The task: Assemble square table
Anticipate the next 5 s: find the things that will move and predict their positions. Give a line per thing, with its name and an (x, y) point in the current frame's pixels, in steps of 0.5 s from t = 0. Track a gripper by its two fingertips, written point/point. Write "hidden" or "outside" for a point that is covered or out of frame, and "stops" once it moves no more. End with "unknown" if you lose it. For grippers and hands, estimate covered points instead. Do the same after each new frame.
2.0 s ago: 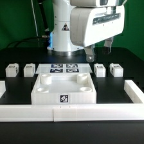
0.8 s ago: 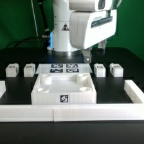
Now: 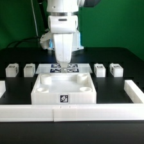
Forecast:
white square tabletop: (64, 88) (64, 88) (64, 88) (64, 88) (68, 89) (87, 93) (101, 95) stops
gripper: (64, 71)/(64, 64) (62, 83)/(62, 75) (62, 81)/(62, 77) (62, 79)/(62, 79) (63, 80)/(63, 79) (85, 85)/(85, 84) (95, 86)/(95, 85) (95, 88)/(94, 84) (96, 90)/(94, 82) (96, 90)/(94, 82) (103, 73)/(108, 66)

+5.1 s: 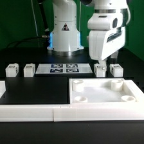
white table leg: (117, 70) (117, 70) (117, 70) (117, 70) (117, 70) (117, 70) (117, 70) (118, 69) (115, 60) (114, 50) (116, 44)
gripper: (106, 70)/(113, 64) (115, 68)/(128, 63) (116, 66)/(135, 64) (114, 64)/(132, 63) (112, 66)/(130, 65) (112, 67)/(129, 68) (112, 69)/(127, 70) (116, 69)/(123, 70) (115, 67)/(122, 67) (104, 40)/(113, 40) (110, 41)/(119, 41)

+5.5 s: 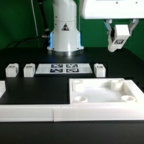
white table leg: (119, 38) (128, 45) (137, 53) (135, 65) (129, 78) (131, 80) (130, 83) (130, 85) stops
gripper: (113, 36)/(124, 36) (118, 40)/(130, 39) (136, 48)/outside (125, 68)/(136, 67) (122, 72)/(134, 71) (124, 74)/(136, 73) (125, 77)/(136, 77) (124, 80)/(136, 79) (118, 81)/(142, 79) (117, 81)/(142, 79) (113, 71)/(140, 70)

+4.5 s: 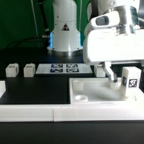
gripper: (117, 81)/(142, 79) (113, 71)/(140, 70) (116, 77)/(143, 74) (118, 81)/(140, 79) (123, 80)/(135, 80) (125, 80)/(138, 82) (132, 81)/(139, 85) (127, 79)/(140, 84) (120, 79)/outside (117, 82)/outside (124, 82)/(136, 83)

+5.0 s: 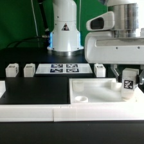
gripper: (124, 82)/(136, 83) (124, 82)/(131, 85) (121, 80)/(137, 85) (116, 81)/(142, 85) (121, 82)/outside (125, 83)/(138, 83) (130, 83)/(137, 87) (129, 82)/(139, 87) (119, 83)/outside (114, 85)/(143, 85) (122, 85)/(135, 85)

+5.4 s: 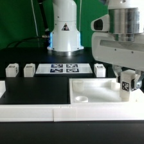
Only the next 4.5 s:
gripper: (124, 83)/(134, 86) (129, 84)/(132, 88) (120, 85)/(141, 90) (116, 86)/outside (116, 87)/(139, 85) (121, 86)/(134, 86) (121, 85)/(131, 88) (124, 84)/(126, 88) (126, 83)/(125, 88) (126, 83)/(122, 87)

